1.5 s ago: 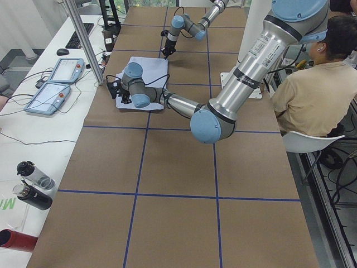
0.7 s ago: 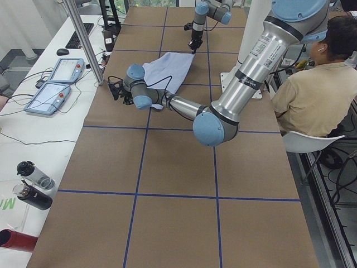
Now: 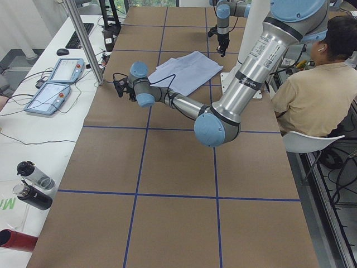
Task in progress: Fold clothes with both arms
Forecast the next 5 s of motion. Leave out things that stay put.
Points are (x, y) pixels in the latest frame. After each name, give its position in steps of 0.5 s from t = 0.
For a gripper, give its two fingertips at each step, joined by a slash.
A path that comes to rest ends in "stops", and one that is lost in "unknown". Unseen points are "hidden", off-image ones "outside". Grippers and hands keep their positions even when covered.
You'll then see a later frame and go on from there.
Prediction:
light blue shirt: (184, 75) (184, 75) (184, 75) (183, 75) (182, 76) (180, 77) (178, 78) (172, 80) (166, 83) stops
robot's left gripper: (131, 99)/(129, 93) (159, 100)/(156, 92) (176, 103)/(173, 95) (177, 103)/(174, 97) (176, 103)/(174, 98) (174, 103)/(173, 100) (158, 100)/(158, 100) (135, 94)/(134, 93) (127, 93)/(126, 88) (132, 96)/(130, 89) (133, 97)/(131, 90)
robot's right gripper: (222, 57)/(224, 55) (206, 51)/(213, 47) (183, 43)/(192, 40) (180, 43)/(189, 40) (180, 43)/(189, 40) (180, 43)/(188, 40) (180, 43)/(189, 40) (181, 46)/(189, 43) (185, 54)/(193, 50) (192, 66)/(201, 63) (193, 69)/(203, 68)

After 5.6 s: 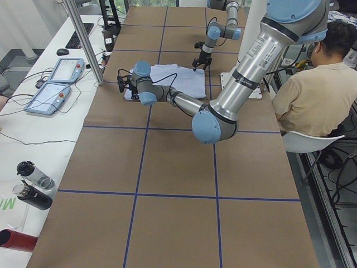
robot's left gripper: (133, 98)/(131, 90) (133, 98)/(131, 91) (133, 97)/(132, 90) (150, 95)/(148, 87) (185, 97)/(182, 90) (198, 99)/(195, 93) (203, 99)/(200, 94) (205, 99)/(203, 94) (205, 96)/(205, 96) (207, 93)/(207, 93) (207, 81)/(207, 81)
robot's right gripper: (194, 71)/(204, 70) (196, 72)/(201, 71) (199, 71)/(199, 71) (199, 69)/(199, 69) (201, 68)/(201, 68) (201, 68)/(201, 68) (201, 68)/(201, 68) (201, 68)/(201, 68) (201, 68)/(201, 68) (201, 66)/(202, 66) (200, 57)/(200, 57)

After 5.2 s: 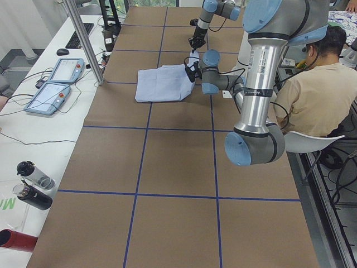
light blue shirt: (166, 83) (164, 83) (161, 83) (159, 82) (157, 81) (156, 81) stops
robot's left gripper: (197, 75)/(197, 75) (180, 71)/(180, 71) (169, 72)/(169, 72) (157, 76)/(157, 76) (149, 82)/(149, 82) (143, 89)/(143, 88) (135, 94)/(134, 92) (130, 94)/(128, 87) (136, 89)/(134, 82) (142, 84)/(142, 84) (144, 86)/(144, 86)
robot's right gripper: (193, 53)/(193, 53) (177, 49)/(177, 49) (166, 50)/(166, 50) (155, 53)/(155, 53) (146, 59)/(146, 59) (142, 63)/(142, 63) (137, 68)/(139, 67) (129, 63)/(139, 63) (131, 59)/(142, 58) (136, 56)/(147, 55) (139, 51)/(149, 51)

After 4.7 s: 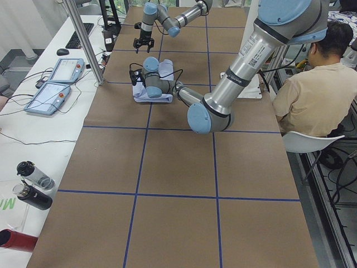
robot's left gripper: (144, 84)/(144, 84) (143, 86)/(143, 86) (137, 90)/(137, 90) (128, 86)/(128, 86) (138, 83)/(138, 83) (148, 88)/(148, 88) (144, 92)/(144, 92) (135, 95)/(135, 95) (125, 100)/(125, 100) (120, 105)/(120, 105) (130, 120)/(130, 120)
robot's right gripper: (137, 53)/(148, 53) (139, 51)/(149, 50) (139, 51)/(149, 50) (139, 51)/(149, 50) (139, 51)/(149, 50) (138, 50)/(149, 50) (138, 49)/(148, 49) (139, 49)/(149, 49) (138, 48)/(149, 48) (138, 41)/(148, 40) (143, 30)/(151, 28)

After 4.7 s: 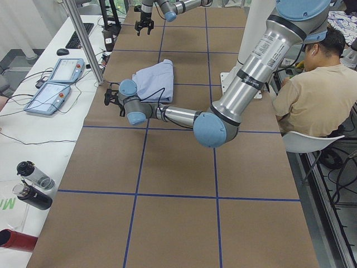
robot's left gripper: (123, 110)/(123, 110) (134, 124)/(134, 124) (140, 144)/(140, 144) (136, 165)/(136, 165) (136, 174)/(137, 172) (140, 177)/(146, 163) (143, 171)/(151, 153) (147, 171)/(155, 153) (150, 168)/(157, 150) (154, 164)/(162, 147) (154, 165)/(162, 147)
robot's right gripper: (139, 37)/(148, 36) (146, 26)/(153, 24) (159, 18)/(163, 14) (173, 12)/(174, 8) (183, 13)/(183, 9) (185, 14)/(185, 11) (185, 11)/(184, 8) (186, 8)/(184, 3) stops

